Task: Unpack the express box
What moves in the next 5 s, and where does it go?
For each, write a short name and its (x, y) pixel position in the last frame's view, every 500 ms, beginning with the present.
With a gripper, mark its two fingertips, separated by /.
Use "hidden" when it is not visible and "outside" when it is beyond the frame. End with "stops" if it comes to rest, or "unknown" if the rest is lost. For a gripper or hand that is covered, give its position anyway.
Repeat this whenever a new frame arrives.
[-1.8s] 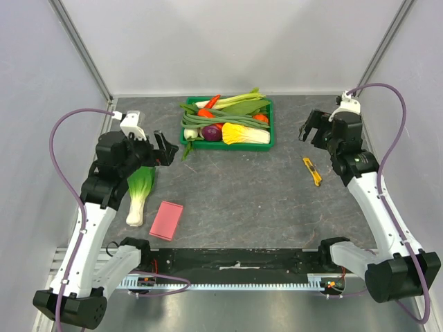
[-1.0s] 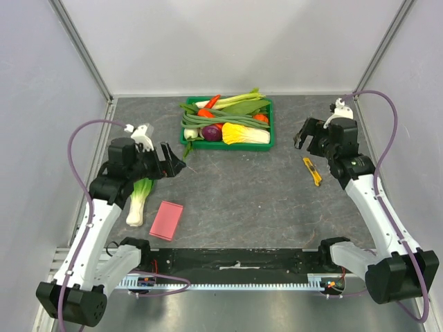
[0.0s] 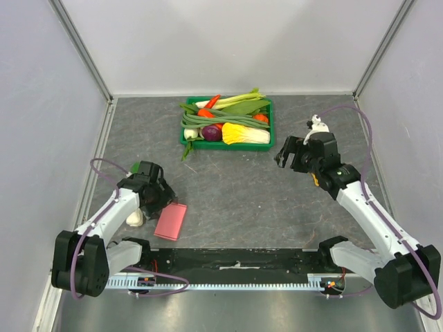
pink taped cardboard box: (171, 221) (180, 222) (189, 223) (191, 224) (202, 218) (218, 200) (219, 199) stops
robot's left gripper: (160, 215)/(176, 203) (182, 210)/(195, 199) (176, 220)/(189, 210) (178, 226)/(191, 216) (191, 220)/(198, 215) (207, 201)/(214, 196) (192, 197)/(203, 190) (167, 199)/(183, 189) (165, 201)/(181, 190) (165, 201)/(181, 190) (169, 201)/(185, 191)
robot's right gripper: (276, 157)/(297, 161) (261, 175)/(281, 173) (235, 212)/(235, 212) (213, 225)/(213, 225) (215, 211)/(215, 211) (233, 190)/(234, 190) (220, 190)/(240, 183) (209, 201)/(229, 191) stops

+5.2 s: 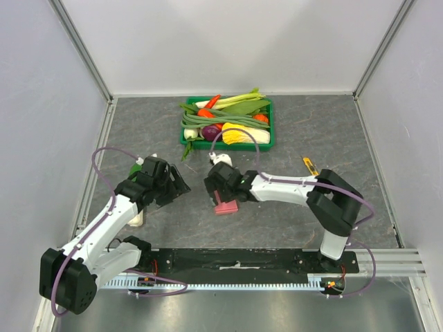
pink taped cardboard box: (224, 197) (215, 196) (211, 195) (204, 196) (200, 198) hidden (201, 199) (210, 198) (216, 198) stops
robot's left gripper: (173, 199)/(189, 189) (193, 187)/(206, 179) (205, 185)/(207, 183) (197, 186)/(201, 184) (192, 190)/(196, 187) (190, 189)/(195, 186) (181, 189)/(196, 179) (173, 191)/(191, 181) (179, 198)/(197, 189) (183, 195)/(200, 187) (187, 181)/(204, 174)
robot's right gripper: (214, 199)/(233, 191) (209, 197)/(222, 190) (206, 197)/(218, 190) (207, 192)/(224, 178) (197, 216)/(211, 197) (196, 208)/(203, 200) (203, 207)/(208, 202) (217, 200)/(222, 197) (225, 207)/(241, 202) (269, 172)/(290, 172) (304, 168)/(325, 172)

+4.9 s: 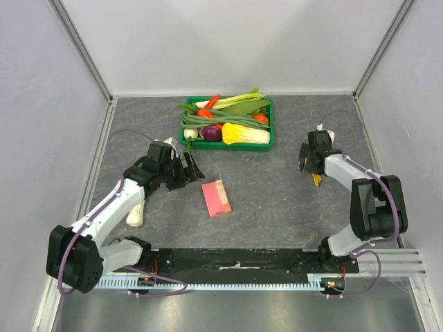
yellow utility knife: (312, 171) (309, 171) (298, 173) (271, 183) (246, 193) (229, 200) (227, 200) (228, 201) (230, 188) (230, 157) (227, 139)
robot's left gripper: (186, 184)/(203, 177) (190, 180)/(207, 173) (196, 179)/(212, 175) (203, 180)/(217, 175) (214, 181)/(227, 177) (225, 186)/(231, 182) (225, 192)/(230, 188) (225, 193)/(225, 193) (225, 184)/(225, 184) (220, 140)/(220, 140) (218, 134)/(218, 134)
robot's right gripper: (303, 169)/(324, 173) (305, 169)/(317, 172) (298, 178)/(300, 179) (275, 186)/(275, 186) (251, 195)/(251, 195) (236, 203)/(236, 203) (233, 201)/(233, 201) (233, 201)/(233, 201) (230, 190)/(244, 177) (233, 152)/(248, 146) (232, 136)/(236, 134)

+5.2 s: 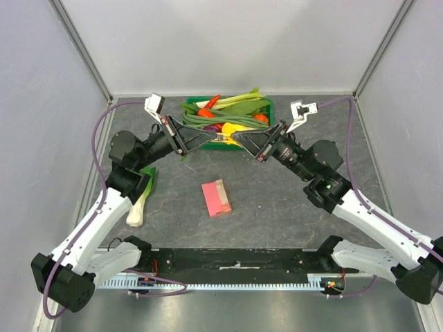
yellow utility knife: (226, 138) (218, 142) (218, 142) (217, 142) (218, 136) (217, 134) (217, 134) (217, 136) (222, 139) (232, 150) (244, 179)
robot's left gripper: (216, 134)/(216, 134) (204, 136)/(206, 136) (205, 141)/(205, 143) (204, 144)/(204, 144) (203, 138)/(203, 138) (202, 137)/(202, 137) (203, 138)/(203, 138) (204, 140)/(204, 140) (204, 140)/(204, 140) (194, 151)/(203, 146) (197, 204)/(208, 195)
robot's right gripper: (233, 134)/(233, 134) (233, 137)/(233, 137) (232, 136)/(232, 136) (224, 141)/(228, 137) (213, 142)/(214, 138) (211, 140)/(213, 137) (208, 139)/(209, 136) (207, 137)/(209, 135) (209, 137)/(209, 137) (235, 142)/(236, 142) (239, 175)/(240, 175)

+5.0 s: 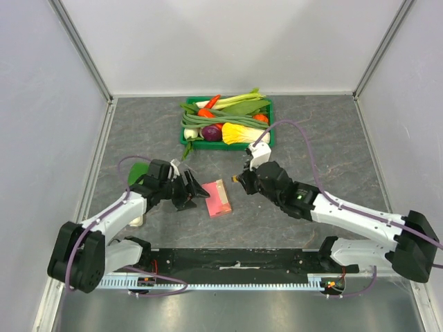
pink taped cardboard box: (217, 199) (217, 199) (222, 194) (224, 192) (225, 192) stops
robot's left gripper: (197, 204)/(209, 196) (206, 201)/(217, 194) (211, 192)/(214, 190) (213, 191)/(215, 189) (214, 191)/(216, 189) (214, 191)/(216, 190) (215, 191)/(218, 189) stops
robot's right gripper: (239, 176)/(240, 175) (231, 182)/(232, 181) (231, 184)/(232, 184) (231, 179)/(232, 179) (231, 177)/(232, 177) (235, 172)/(236, 172) (234, 173)/(235, 173) (235, 172)/(235, 172) (235, 174)/(235, 174) (234, 175)/(235, 175) (236, 178)/(237, 178)

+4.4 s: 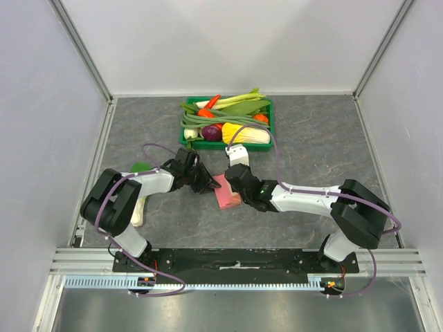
robot's left gripper: (216, 191)/(218, 189) (218, 190)/(221, 188) (218, 190)/(220, 188) (218, 190)/(220, 188) (218, 190)/(220, 187) (218, 189)/(220, 187) (219, 188)/(222, 186) (214, 191)/(220, 187) (216, 190)/(223, 188) (205, 183)/(215, 180) (199, 208)/(199, 208)
robot's right gripper: (234, 175)/(235, 175) (236, 176)/(236, 176) (238, 181)/(239, 181) (242, 189)/(243, 188) (245, 194)/(246, 193) (244, 195)/(245, 194) (246, 192)/(247, 192) (248, 187)/(249, 187) (238, 200)/(238, 200) (248, 190)/(249, 190) (250, 167)/(251, 167)

